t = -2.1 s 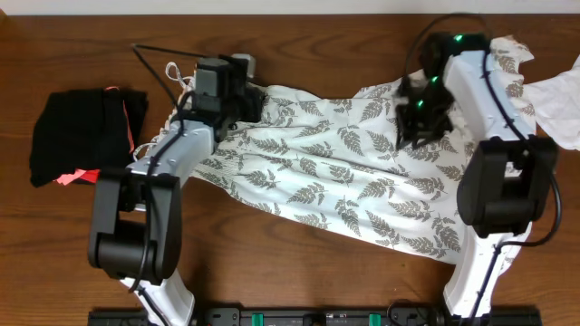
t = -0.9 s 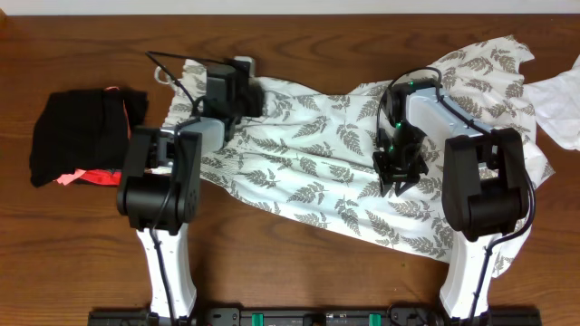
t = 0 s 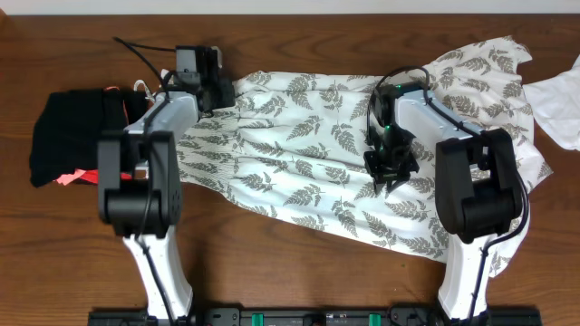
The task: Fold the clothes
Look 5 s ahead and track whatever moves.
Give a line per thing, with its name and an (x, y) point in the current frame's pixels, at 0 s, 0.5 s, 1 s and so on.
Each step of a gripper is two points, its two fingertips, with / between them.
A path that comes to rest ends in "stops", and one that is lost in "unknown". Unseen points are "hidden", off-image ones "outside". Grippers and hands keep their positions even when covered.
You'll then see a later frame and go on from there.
white fern-print dress: (361, 152) (361, 152) (361, 152) (361, 152) (359, 152) (357, 152) (357, 152) (357, 152) (357, 148) (355, 139) (355, 131)
robot's left gripper: (225, 85)/(226, 85) (216, 95)/(218, 95) (242, 136)/(244, 136) (245, 145)/(247, 145) (234, 164)/(235, 164) (235, 161)/(236, 161) (230, 95)/(233, 95) (237, 98)/(240, 97) (245, 97)/(248, 97) (246, 78)/(249, 78) (235, 71)/(238, 70)
robot's right gripper: (377, 193)/(387, 192) (429, 159)/(445, 161) (445, 194)/(462, 200) (465, 201)/(484, 208) (474, 196)/(492, 203) (473, 182)/(493, 190) (490, 128)/(493, 130) (463, 103)/(463, 103) (456, 100)/(456, 100) (440, 79)/(444, 79) (437, 71)/(453, 73)

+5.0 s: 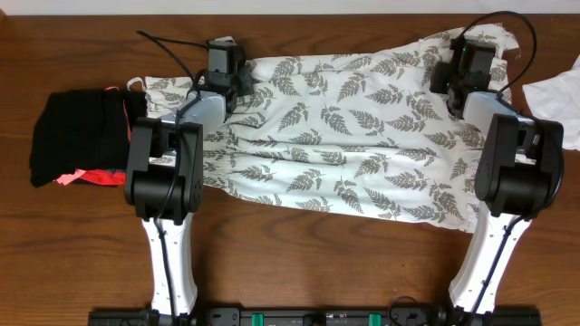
robot's left gripper: (235, 71)/(238, 70) (229, 74)/(241, 73) (181, 104)/(208, 102) (180, 149)/(205, 144) (208, 194)/(231, 191) (212, 192)/(235, 189) (213, 189)/(235, 186) (214, 179)/(237, 176) (215, 177)/(237, 174) (213, 188)/(236, 185) (213, 187)/(236, 184)
robot's right gripper: (437, 71)/(453, 73) (429, 78)/(466, 81) (481, 82)/(525, 99) (498, 163)/(532, 194) (478, 201)/(506, 235) (493, 213)/(513, 246) (494, 216)/(505, 233) (491, 226)/(491, 226) (522, 192)/(522, 192) (519, 183)/(519, 183) (532, 181)/(545, 193)

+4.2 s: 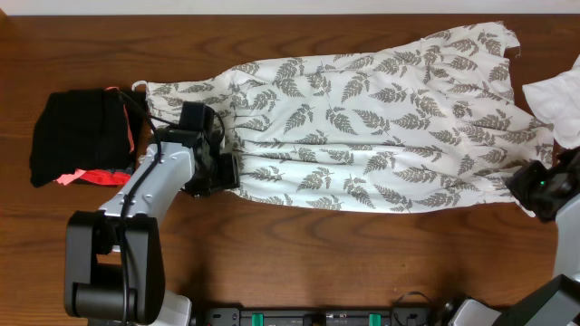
robot's right gripper: (517, 184)/(517, 184) (528, 183)/(532, 188) (537, 193)/(548, 201) (526, 203)/(542, 213) (531, 205)/(548, 220) (565, 224)/(572, 240) (558, 201)/(559, 219) (522, 202)/(522, 203) (522, 206)/(522, 206) (546, 149)/(546, 149) (534, 138)/(534, 138)

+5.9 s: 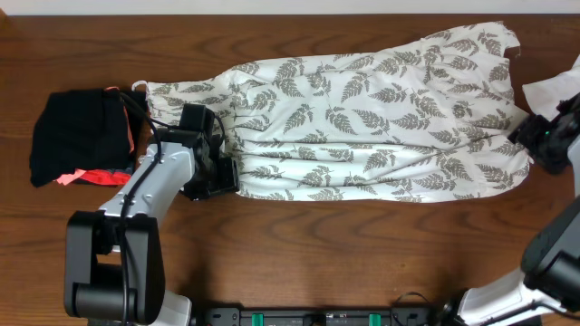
robot's left gripper: (213, 187)/(236, 184) (213, 187)/(236, 184) (213, 187)/(236, 184) (213, 187)/(236, 184) (213, 188)/(236, 185) (213, 188)/(236, 185) (213, 190)/(235, 187) (213, 190)/(236, 187) (227, 191)/(259, 196) (254, 167)/(279, 187) (253, 171)/(274, 194)
robot's right gripper: (513, 133)/(539, 155) (510, 167)/(541, 197) (510, 173)/(529, 195) (504, 173)/(520, 194) (504, 187)/(504, 187) (537, 155)/(537, 155) (534, 139)/(534, 139) (537, 131)/(537, 131) (530, 131)/(530, 131) stops

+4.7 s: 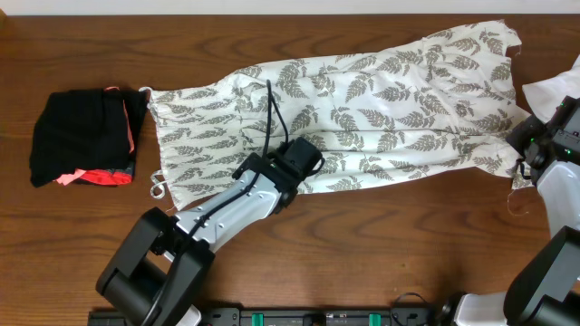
robot's left gripper: (252, 169)/(275, 191) (257, 181)/(276, 206) (276, 182)/(287, 198) (280, 192)/(280, 193) (264, 175)/(265, 176) (257, 186)/(258, 186) (257, 188)/(258, 189) (263, 188)/(273, 194) (267, 189)/(278, 198) (265, 183)/(281, 200) (272, 191)/(273, 192)
robot's right gripper: (528, 134)/(528, 134) (529, 134)/(529, 134) (528, 135)/(528, 135) (528, 136)/(528, 136) (523, 145)/(523, 145) (529, 145)/(529, 145) (526, 165)/(526, 165) stops

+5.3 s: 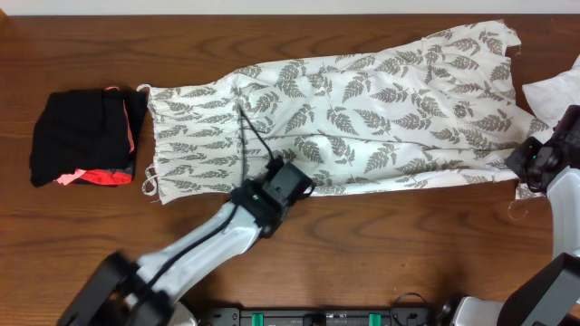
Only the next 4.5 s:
robot's left gripper: (264, 196)/(264, 196) (269, 197)/(269, 197) (259, 209)/(275, 206) (267, 211)/(282, 205) (272, 209)/(286, 202) (272, 205)/(286, 197) (276, 199)/(277, 198) (255, 192)/(256, 191) (245, 165)/(246, 165) (261, 192)/(269, 189)

